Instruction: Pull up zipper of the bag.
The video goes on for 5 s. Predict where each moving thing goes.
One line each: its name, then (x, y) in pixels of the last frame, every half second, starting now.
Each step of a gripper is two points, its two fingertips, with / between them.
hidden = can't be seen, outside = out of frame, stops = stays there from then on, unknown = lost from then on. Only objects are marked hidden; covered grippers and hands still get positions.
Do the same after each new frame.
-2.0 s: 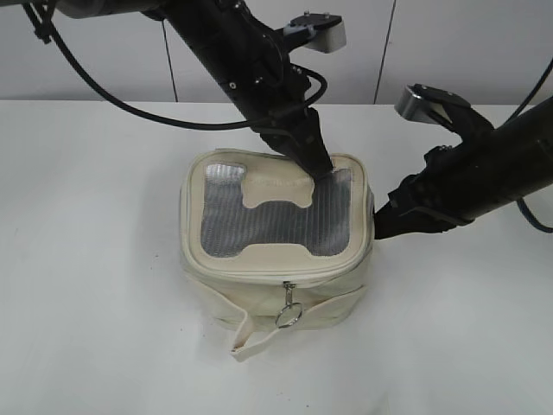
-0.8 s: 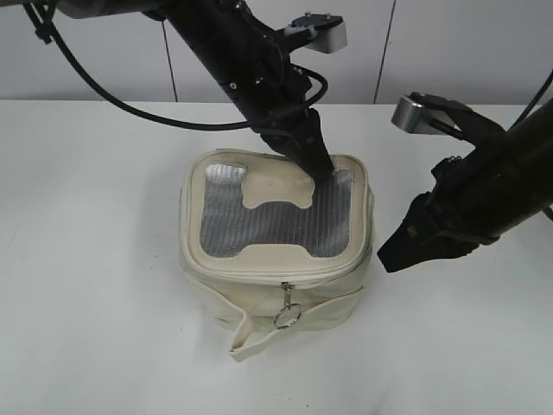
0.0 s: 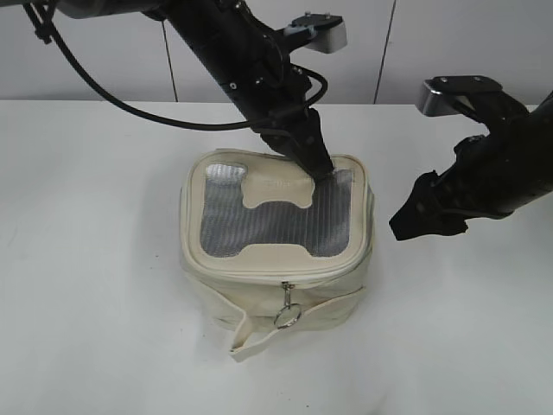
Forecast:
metal ring zipper pull: hidden hidden hidden hidden (380, 231) (380, 236) (382, 246) (382, 261) (349, 301) (297, 311) hidden
robot's right gripper: (397, 232)/(429, 221) (384, 230)/(414, 216) (363, 231)/(390, 218) (360, 215)/(361, 215) (385, 227)/(386, 227) (390, 250)/(391, 250) (382, 270)/(382, 270) (401, 285)/(401, 284) (369, 340)/(369, 339) (303, 348)/(303, 348) (245, 335)/(245, 334)

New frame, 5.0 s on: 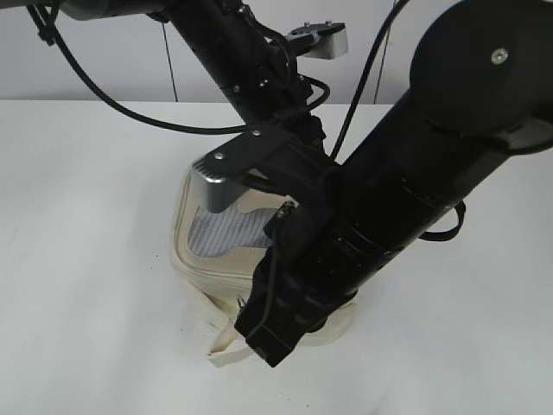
robot's left gripper: (322, 177)/(324, 179) (322, 178)/(324, 179) (322, 170)/(328, 174) (311, 127)/(327, 138) (232, 81)/(252, 94) (48, 10)/(77, 17) outside outside stops
robot's right gripper: (243, 335)/(244, 334) (239, 342)/(241, 340) (248, 343)/(291, 299) (334, 273)/(383, 242) (432, 209)/(486, 199) (502, 209)/outside outside outside stops

